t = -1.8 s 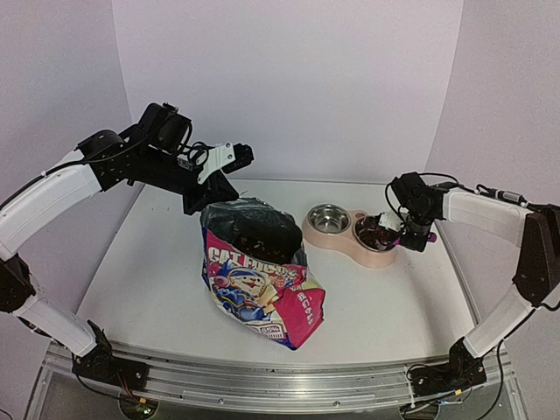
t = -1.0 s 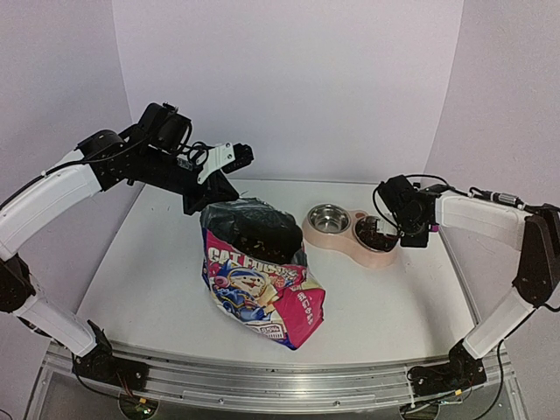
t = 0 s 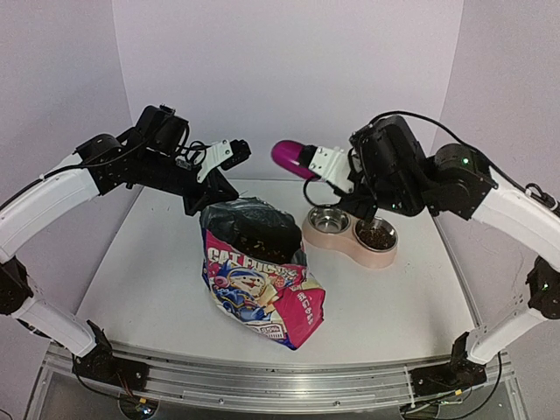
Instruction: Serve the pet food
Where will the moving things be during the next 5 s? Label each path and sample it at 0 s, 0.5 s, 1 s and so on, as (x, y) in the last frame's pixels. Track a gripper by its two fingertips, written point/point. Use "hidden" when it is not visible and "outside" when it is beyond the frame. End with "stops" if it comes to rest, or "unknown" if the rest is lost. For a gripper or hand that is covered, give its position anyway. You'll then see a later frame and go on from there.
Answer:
magenta plastic scoop: (308, 168) (283, 213) (252, 234) hidden hidden (254, 250) (264, 249) (278, 234) (282, 239) (293, 226) (317, 197)
robot's left gripper: (237, 195)/(237, 195) (235, 193)/(235, 193) (237, 194)/(237, 194) (246, 211)/(246, 211) (250, 216)/(250, 216) (245, 217)/(245, 217) (243, 213)/(243, 213) stops
robot's right gripper: (342, 182)/(346, 174) (327, 223)/(328, 213) (300, 232)/(298, 223) (288, 256)/(285, 249) (272, 274)/(270, 267) (272, 263)/(273, 254) (294, 265)/(296, 257) (316, 254)/(319, 246) (319, 259)/(322, 251) (331, 250)/(335, 242) (348, 218)/(352, 211)

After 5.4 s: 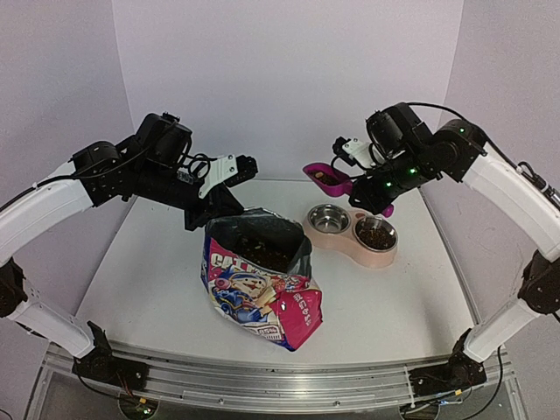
magenta plastic scoop: (338, 184) (357, 187) (353, 209) (347, 219) (343, 222) (340, 221) (340, 216) (346, 173) (319, 159) (295, 212) (277, 239)
robot's left gripper: (243, 211)/(243, 211) (241, 210)/(241, 210) (242, 210)/(242, 210) (242, 211)/(242, 211) (242, 209)/(242, 209) (242, 208)/(242, 208) (241, 206)/(241, 206) (241, 206)/(241, 206) (239, 205)/(239, 205) (235, 199)/(236, 207) (236, 197)/(235, 216)
robot's right gripper: (355, 201)/(360, 196) (369, 198)/(373, 195) (365, 218)/(368, 214) (363, 228)/(365, 223) (361, 226)/(362, 220) (363, 217)/(364, 211) (369, 215)/(369, 210) (371, 179)/(374, 173) (352, 181)/(356, 173) (334, 225)/(335, 215) (323, 236)/(322, 226)

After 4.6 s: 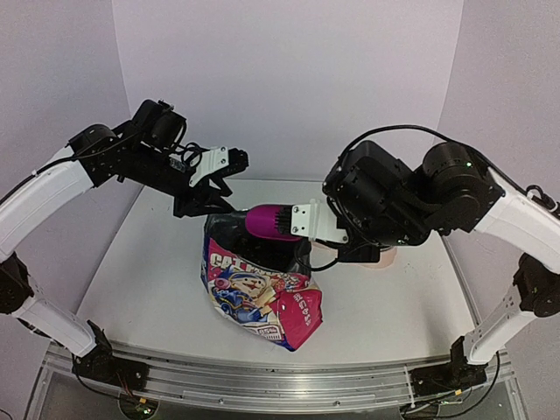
magenta plastic scoop: (289, 227) (273, 243) hidden hidden hidden (246, 249) (255, 246) (265, 244) (261, 247) hidden hidden
robot's left gripper: (231, 195)/(232, 209) (237, 204)/(236, 221) (239, 215)/(239, 215) (247, 233)/(247, 233) (242, 235)/(242, 235) (242, 231)/(242, 231) (242, 227)/(242, 227) (242, 224)/(242, 224) (243, 222)/(243, 222) (247, 226)/(247, 226) (249, 235)/(249, 235)
robot's right gripper: (331, 232)/(331, 222) (317, 241)/(315, 231) (293, 241)/(291, 232) (286, 260)/(283, 253) (268, 274)/(266, 267) (276, 262)/(276, 254) (290, 260)/(291, 252) (309, 256)/(311, 248) (298, 254)/(299, 245) (300, 248)/(298, 240) (284, 258)/(281, 252)

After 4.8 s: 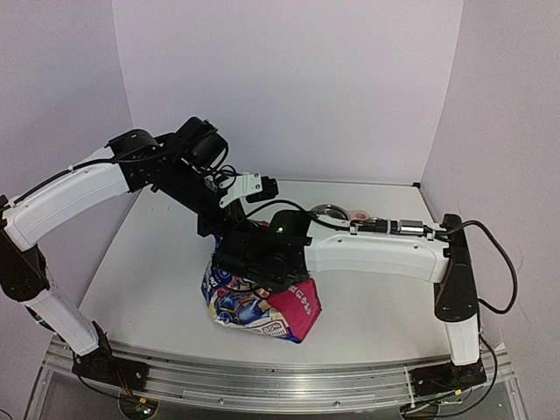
magenta plastic scoop: hidden hidden (246, 263) (256, 261) (270, 253) (283, 245) (297, 215) (315, 192) (362, 199) (394, 213) (399, 221)
pink cat food bag: (260, 282) (255, 282) (250, 283) (249, 283) (250, 282) (250, 280) stops
robot's left gripper: (250, 229)/(250, 229) (245, 235)/(245, 235) (239, 233)/(239, 233) (238, 230)/(238, 230) (238, 226)/(238, 226) (237, 222)/(237, 222) (238, 222)/(238, 222) (235, 226)/(235, 226) stops
robot's right gripper: (292, 252)/(290, 245) (274, 275)/(271, 268) (271, 283)/(271, 275) (292, 278)/(293, 270) (310, 271)/(312, 263) (326, 267)/(327, 259) (336, 233)/(339, 226) (337, 206)/(341, 201) (374, 213)/(377, 210) (407, 228)/(410, 224) (414, 233)/(417, 229)

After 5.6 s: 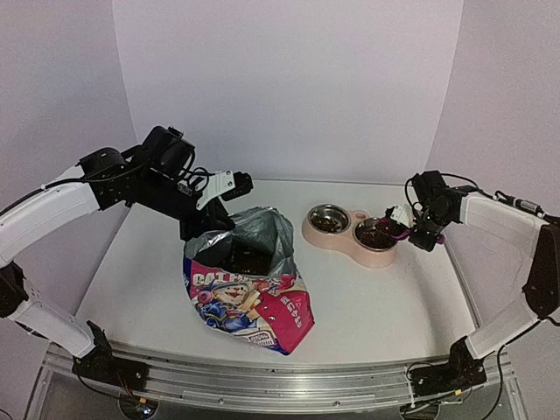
magenta plastic scoop: (401, 231) (396, 231) (396, 227) (404, 204) (346, 150) (276, 208) hidden hidden hidden (242, 269) (253, 264)
pink cat food bag: (246, 279) (246, 279) (246, 279) (246, 279) (247, 277) (248, 277) (249, 282) (249, 287) stops
robot's left gripper: (234, 227)/(234, 227) (233, 225)/(233, 225) (233, 225)/(233, 225) (232, 224)/(232, 224) (230, 218)/(230, 218) (228, 214)/(228, 214) (236, 220)/(236, 220) (243, 238)/(243, 238) (243, 239)/(243, 239) (237, 234)/(237, 234) (236, 233)/(236, 233)
robot's right gripper: (418, 239)/(420, 234) (418, 236)/(419, 230) (422, 228)/(422, 222) (425, 210)/(426, 204) (378, 158)/(382, 151) (325, 229)/(326, 219) (287, 246)/(284, 239) (268, 264)/(264, 258) (260, 284)/(258, 277) (266, 283)/(265, 275) (285, 272)/(286, 264)

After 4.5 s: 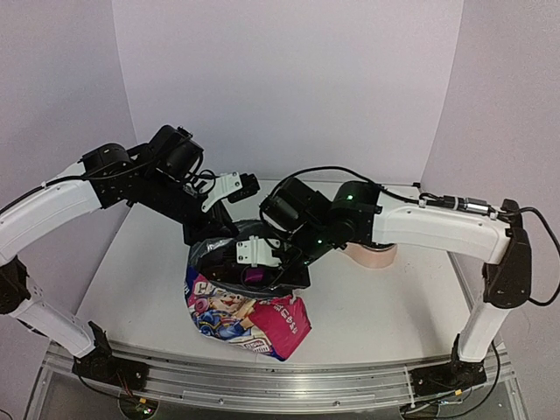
magenta plastic scoop: (242, 270) (252, 265) (263, 259) (274, 248) (284, 230) (303, 197) (333, 171) (345, 188) (349, 210) (345, 216) (342, 217)
robot's left gripper: (238, 234)/(238, 234) (236, 233)/(236, 233) (235, 231)/(235, 231) (233, 220)/(233, 220) (231, 218)/(231, 218) (232, 222)/(232, 222) stops
robot's right gripper: (265, 284)/(264, 276) (283, 272)/(284, 264) (300, 271)/(301, 264) (313, 266)/(314, 258) (325, 251)/(326, 243) (334, 214)/(337, 207) (352, 183)/(356, 179) (363, 205)/(366, 201) (366, 218)/(368, 213) (363, 219)/(363, 214) (369, 214)/(368, 209)

